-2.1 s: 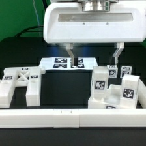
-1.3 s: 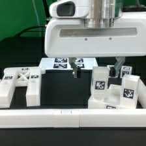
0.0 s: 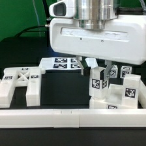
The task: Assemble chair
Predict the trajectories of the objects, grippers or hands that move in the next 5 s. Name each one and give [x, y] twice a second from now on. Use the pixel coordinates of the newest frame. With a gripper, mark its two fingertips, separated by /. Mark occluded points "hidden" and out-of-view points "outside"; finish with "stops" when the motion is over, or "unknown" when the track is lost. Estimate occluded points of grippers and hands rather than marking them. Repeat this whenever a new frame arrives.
white chair leg: [99, 83] [104, 84] [106, 85] [106, 85] [106, 85] [106, 85] [106, 85] [104, 85] [104, 86] [106, 86] [106, 86]
white chair seat: [114, 99] [119, 98] [120, 98] [120, 98] [120, 98] [119, 98] [119, 98] [120, 99] stops
white chair leg: [131, 90] [137, 87] [137, 87] [137, 87] [137, 87] [137, 87] [137, 87] [138, 89] [138, 90] stops
gripper: [88, 76]/[101, 78] [93, 76]/[102, 80] [93, 75]/[109, 81] [91, 76]/[121, 79] [90, 77]/[121, 78] [91, 79]/[121, 77] [99, 78]/[112, 78] [96, 78]/[110, 80] [98, 78]/[108, 81] [97, 77]/[110, 83] [91, 77]/[118, 82]

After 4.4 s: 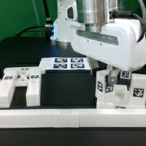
white chair leg: [106, 86] [106, 86] [106, 86] [106, 86] [105, 86] [103, 86] [102, 87] [102, 87] [103, 87] [104, 87] [104, 87]
white chair seat: [121, 100] [121, 100] [121, 100] [121, 100] [119, 100] [118, 100] [118, 100] [118, 101] stops
white chair leg: [139, 90] [139, 90] [139, 90] [139, 90] [137, 90] [136, 91] [136, 91] [136, 91] [137, 91] stops
gripper: [99, 78]/[107, 81] [92, 77]/[117, 83] [88, 78]/[119, 80] [88, 80]/[118, 79] [90, 81]/[114, 78] [95, 80]/[109, 79] [94, 79]/[108, 80] [96, 79]/[107, 82] [98, 79]/[108, 83] [92, 77]/[118, 83] [89, 79]/[120, 81]

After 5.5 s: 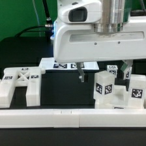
white chair leg: [104, 87] [103, 87] [102, 88] [103, 88] [104, 88] [105, 88] [106, 89] [107, 89] [107, 89] [106, 89] [105, 89]
gripper: [87, 81]/[117, 79] [92, 81]/[110, 79] [95, 80]/[108, 80] [96, 79]/[110, 80] [99, 79]/[110, 82] [103, 79]/[109, 84] [97, 77]/[116, 86] [92, 79]/[121, 83] [90, 81]/[122, 81] [91, 82]/[117, 80] [97, 81]/[111, 81]

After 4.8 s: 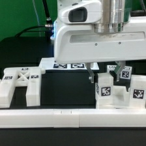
white chair leg: [105, 89] [104, 89] [105, 89] [106, 89] [106, 89] [107, 90] [107, 90] [106, 90] [104, 90] [103, 90] [101, 89]
white chair seat: [120, 101] [120, 101] [121, 101] [122, 101] [122, 101] [122, 101] [122, 101] [121, 101] [118, 101] [118, 101] [116, 100]
white chair leg: [139, 91] [139, 91] [140, 91] [141, 90] [141, 91] [140, 91] [140, 91] [139, 91] [137, 91] [136, 91] [134, 91]
gripper: [96, 82]/[111, 81] [97, 81]/[111, 81] [99, 80]/[112, 82] [101, 79]/[111, 83] [94, 78]/[120, 84] [91, 80]/[123, 82] [90, 82]/[121, 81] [89, 84]/[116, 80] [96, 83]/[109, 81] [96, 82]/[109, 82] [94, 80]/[108, 82]

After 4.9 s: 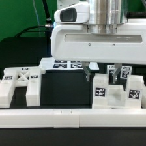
white chair leg: [101, 90] [101, 88] [101, 87] [102, 87] [103, 87] [103, 87] [103, 87] [103, 88] [102, 79] [96, 70] [89, 70]
white chair seat: [117, 100] [116, 99] [116, 99] [117, 99] [118, 99] [118, 99] [118, 99] [117, 99] [115, 90] [110, 80] [104, 77]
white chair leg: [135, 91] [134, 91] [134, 91] [135, 91] [136, 91] [136, 91] [136, 91] [135, 88] [134, 79] [129, 68] [122, 67]
gripper: [94, 81]/[108, 82] [95, 79]/[108, 81] [89, 77]/[117, 81] [91, 72]/[121, 74] [89, 75]/[118, 77] [86, 87]/[114, 89] [85, 93]/[111, 96] [89, 95]/[105, 97] [90, 91]/[103, 92] [82, 72]/[95, 73] [78, 68]/[91, 69]

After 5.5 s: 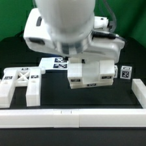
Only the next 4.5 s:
white chair leg: [75, 73] [75, 76] [72, 79] [68, 83] [65, 85] stops
white chair seat: [91, 71] [90, 72] [87, 71] [83, 68] [82, 70] stops
white chair leg: [107, 70] [106, 71] [102, 76] [96, 83] [89, 89] stops
gripper: [71, 60]/[83, 62] [67, 61]/[80, 63] [65, 60]/[77, 62] [64, 61]/[75, 63] [57, 61]/[79, 66] [55, 62]/[78, 66] [48, 64]/[73, 67] [48, 68]/[74, 70] [37, 71]/[64, 70] [33, 73]/[60, 71]

